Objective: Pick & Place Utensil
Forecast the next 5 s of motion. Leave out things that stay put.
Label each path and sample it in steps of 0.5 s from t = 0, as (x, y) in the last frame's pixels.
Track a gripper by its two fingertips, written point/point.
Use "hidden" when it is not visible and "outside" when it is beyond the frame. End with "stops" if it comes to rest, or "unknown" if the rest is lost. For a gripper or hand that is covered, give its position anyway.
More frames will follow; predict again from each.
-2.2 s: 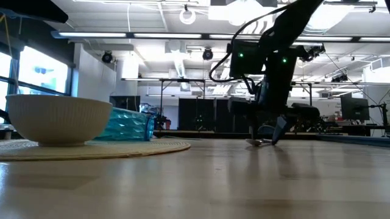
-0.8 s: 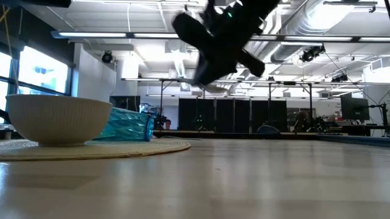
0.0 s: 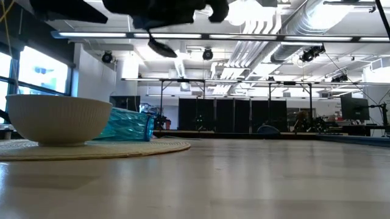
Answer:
metal spoon: (155, 38) (143, 15) (144, 8) (142, 11) (132, 19) (100, 48) (66, 81) (56, 92) (50, 101) (51, 109) (51, 112)
robot's left gripper: (108, 18)/outside outside outside outside outside outside (85, 67)/(87, 66) (76, 81)/(81, 78) (52, 68)/(62, 62) (60, 59)/(71, 54) (63, 54)/(72, 50)
robot's right gripper: (139, 25)/(144, 26) outside outside outside outside outside (109, 10)/(133, 14) (103, 15)/(127, 19) (94, 43)/(115, 47) (119, 68)/(133, 69) (116, 62)/(131, 66)

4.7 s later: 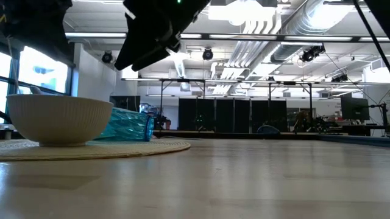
blue plastic cup: (118, 123) (118, 123) (118, 123) (118, 123) (118, 123) (121, 123) (129, 122) (135, 122) stops
robot's left gripper: (61, 59)/(71, 54) (67, 49)/(76, 44) (71, 45)/(80, 40) (72, 47)/(81, 43) (73, 48)/(82, 44) (74, 47)/(84, 43) (74, 46)/(84, 43) (74, 47)/(83, 43) (75, 46)/(84, 43) (78, 43)/(87, 39) (83, 42)/(92, 37)
robot's right gripper: (119, 68)/(134, 70) (122, 60)/(137, 65) (124, 88)/(136, 90) (128, 111)/(139, 114) (131, 127)/(141, 127) (132, 128)/(141, 127) (150, 125)/(158, 123) (157, 127)/(165, 127) (164, 130)/(169, 129) (136, 95)/(143, 101) (139, 118)/(146, 120)

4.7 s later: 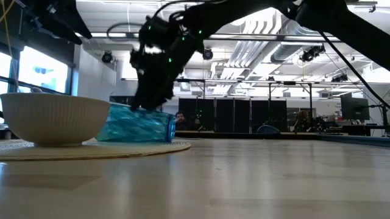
metal spoon: (50, 113) (50, 113) (50, 113) (48, 113) (48, 113) (48, 113) (48, 113) (48, 113) (48, 113) (40, 113) (40, 113)
blue plastic cup: (135, 123) (137, 122) (138, 122) (139, 122) (159, 103) (174, 72) (168, 71) (154, 86) (144, 97) (120, 112) (107, 123)
white ribbed bowl: (55, 119) (55, 119) (55, 119) (52, 119) (50, 119) (50, 119) (50, 119) (50, 119) (50, 119) (39, 119) (39, 119)
robot's left gripper: (83, 41)/(92, 36) (83, 42)/(92, 38) (84, 42)/(93, 38) (84, 42)/(93, 38) (83, 43)/(92, 39) (95, 37)/(104, 32) (104, 33)/(112, 27) (106, 35)/(113, 29) (106, 38)/(113, 34) (106, 38)/(114, 33) (94, 49)/(101, 46)
robot's right gripper: (132, 108)/(140, 114) (154, 126)/(159, 127) (156, 129)/(163, 129) (156, 134)/(164, 130) (183, 122)/(190, 117) (185, 93)/(194, 101) (158, 97)/(166, 105) (145, 121)/(155, 125) (147, 129)/(158, 132) (147, 132)/(157, 134) (155, 121)/(166, 122)

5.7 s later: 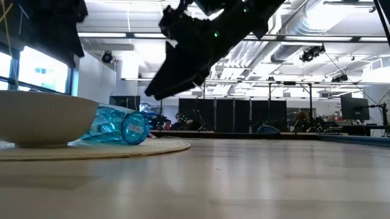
metal spoon: (40, 113) (40, 113) (40, 113) (49, 113) (61, 114) (73, 114) stops
blue plastic cup: (108, 123) (108, 123) (111, 123) (116, 116) (120, 107) (124, 98) (126, 102) (126, 104) stops
white ribbed bowl: (39, 119) (39, 119) (39, 119) (52, 119) (67, 119) (83, 120) (86, 120) stops
round woven placemat: (64, 148) (64, 148) (64, 148) (70, 147) (78, 146) (86, 145) stops
robot's left gripper: (77, 66)/(84, 58) (87, 98)/(95, 89) (88, 108)/(94, 98) (105, 92)/(105, 92) (108, 71)/(109, 71) (117, 70)/(117, 70) (118, 74)/(118, 74) (120, 75)/(118, 73) (112, 56)/(109, 53) (82, 78)/(84, 79) (81, 105)/(84, 106)
robot's right gripper: (146, 93)/(155, 98) (146, 91)/(154, 96) (147, 92)/(154, 97) (151, 97)/(159, 102) (162, 90)/(168, 93) (172, 98)/(178, 98) stops

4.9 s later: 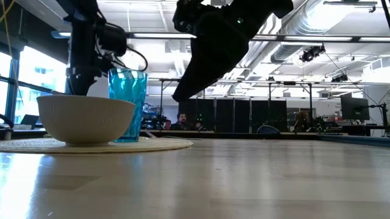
yellow straw: (105, 138) (105, 138) (105, 138) (104, 138) (102, 129) (107, 91) (112, 53) (118, 44) (123, 34) (118, 50) (118, 67)
robot's left gripper: (78, 103)/(81, 104) (82, 117)/(83, 119) (85, 129)/(86, 131) (84, 136)/(84, 138) (86, 133)/(86, 133) (75, 106)/(75, 106) (106, 51)/(106, 51) (122, 16)/(122, 16) (122, 19)/(122, 19) (114, 32)/(114, 32) (114, 42)/(113, 43)
robot's right gripper: (175, 99)/(179, 100) (175, 98)/(179, 101) (175, 98)/(179, 101) (175, 98)/(179, 101) (175, 98)/(179, 101) (180, 96)/(185, 96) (193, 87)/(200, 83) (202, 93)/(209, 88) (202, 93)/(210, 89) (200, 91)/(209, 89) (189, 82)/(199, 83)

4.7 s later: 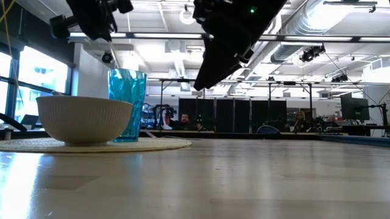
blue plastic cup: (127, 105) (127, 105) (127, 105) (127, 105) (127, 105) (127, 105) (127, 105) (126, 105) (146, 105) (159, 105) (161, 107)
yellow straw: (115, 59) (120, 72) (125, 86) (127, 91) (127, 91) (127, 91) (126, 91) (126, 91) (146, 90) (159, 90) (160, 93)
robot's left gripper: (110, 39)/(110, 39) (117, 43)/(111, 46) (109, 36)/(97, 47) (89, 50)/(82, 53) (91, 72)/(85, 73) (93, 78)/(88, 78) (93, 80)/(88, 80) (100, 77)/(95, 77) (95, 75)/(90, 74) (95, 68)/(90, 67) (94, 68)/(88, 66)
robot's right gripper: (197, 89)/(206, 87) (188, 81)/(198, 82) (172, 71)/(186, 72) (146, 87)/(162, 90) (139, 108)/(154, 111) (130, 109)/(144, 113) (118, 121)/(132, 123) (117, 114)/(130, 116) (128, 113)/(144, 114) (150, 114)/(165, 114) (152, 120)/(169, 117)

